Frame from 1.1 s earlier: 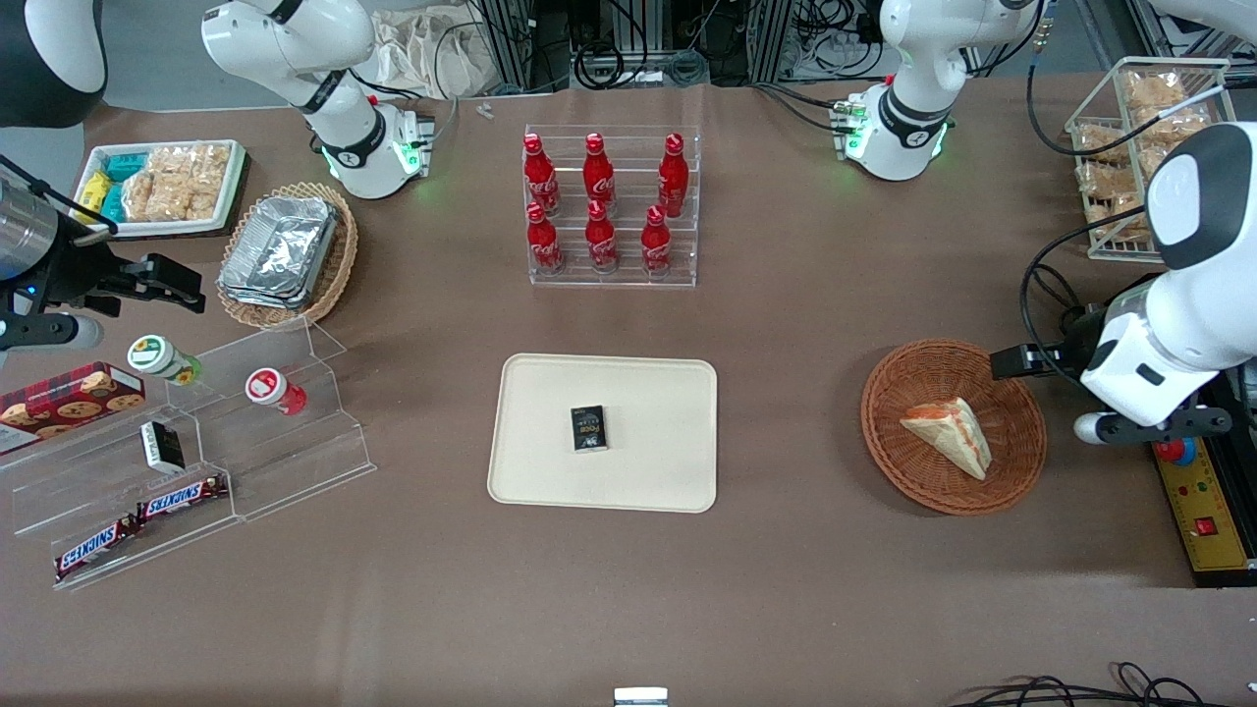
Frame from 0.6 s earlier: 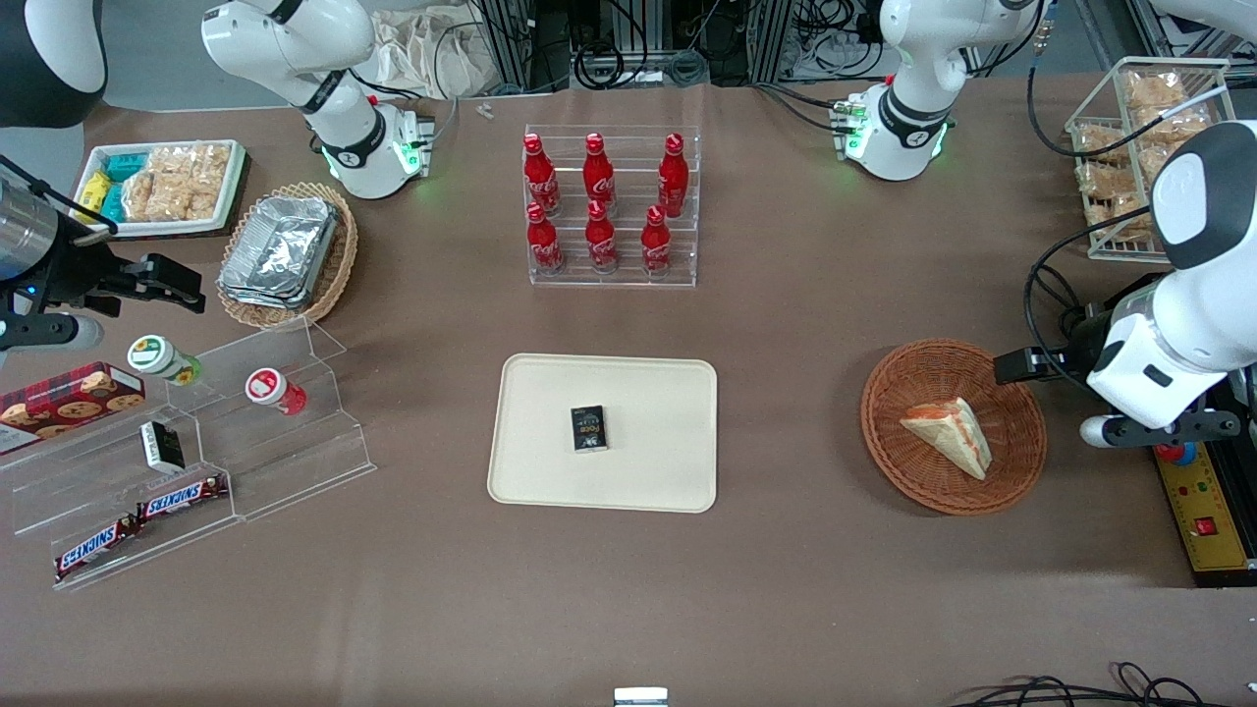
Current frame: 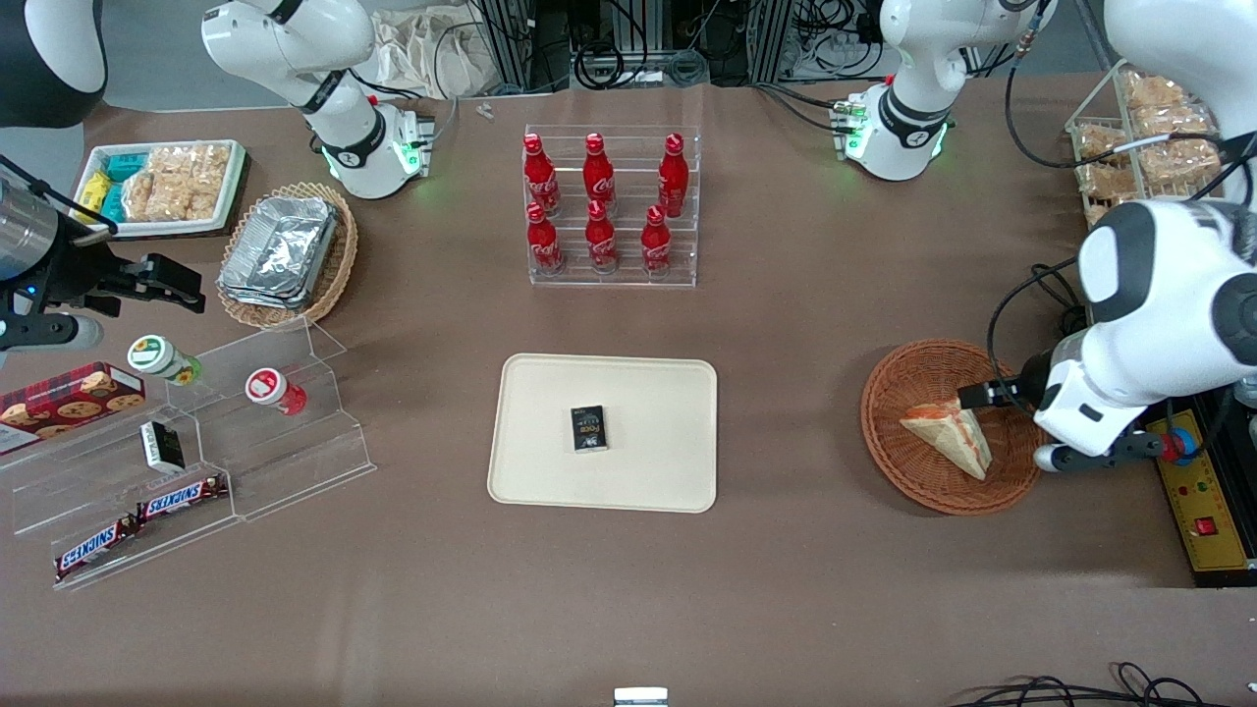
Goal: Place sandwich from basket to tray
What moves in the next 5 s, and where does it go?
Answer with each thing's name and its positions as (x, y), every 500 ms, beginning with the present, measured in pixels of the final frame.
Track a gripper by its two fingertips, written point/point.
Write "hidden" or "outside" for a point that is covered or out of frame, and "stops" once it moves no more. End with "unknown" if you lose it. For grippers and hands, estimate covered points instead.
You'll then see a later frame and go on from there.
triangular sandwich: (951, 434) (951, 434) (951, 434) (951, 434) (955, 415) (969, 393) (903, 392) (793, 413) (718, 435) (688, 444) (683, 444)
gripper: (967, 409)/(1029, 399) (963, 442)/(1008, 413) (963, 452)/(1000, 419) (948, 448)/(983, 416) (950, 423)/(961, 413) (977, 392)/(987, 385) (919, 380)/(929, 377) (783, 399)/(793, 398) (699, 429)/(709, 430) (686, 442)/(695, 442) (674, 441)/(700, 442)

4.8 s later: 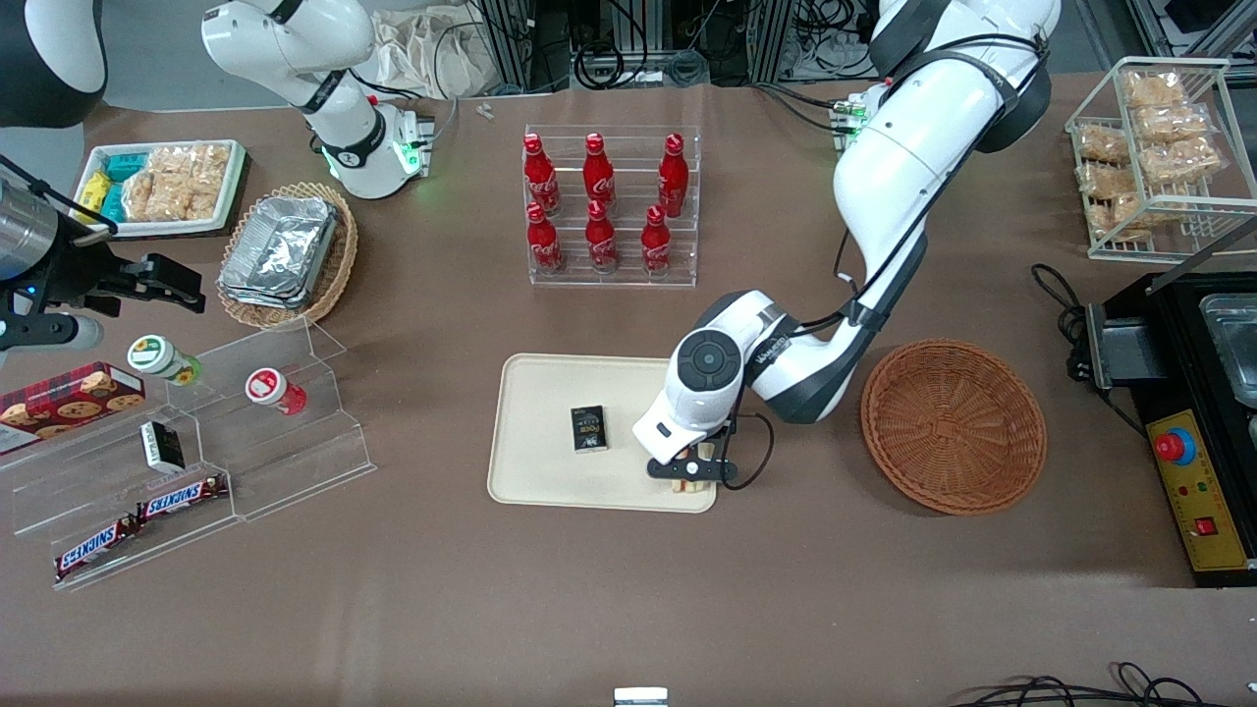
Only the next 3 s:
gripper: (683, 442)/(694, 443) (666, 441)/(711, 442) (702, 444)/(762, 439) (850, 425)/(919, 408) (990, 373)/(1070, 361) (1072, 338)/(1156, 333) (1115, 305)/(1198, 303)

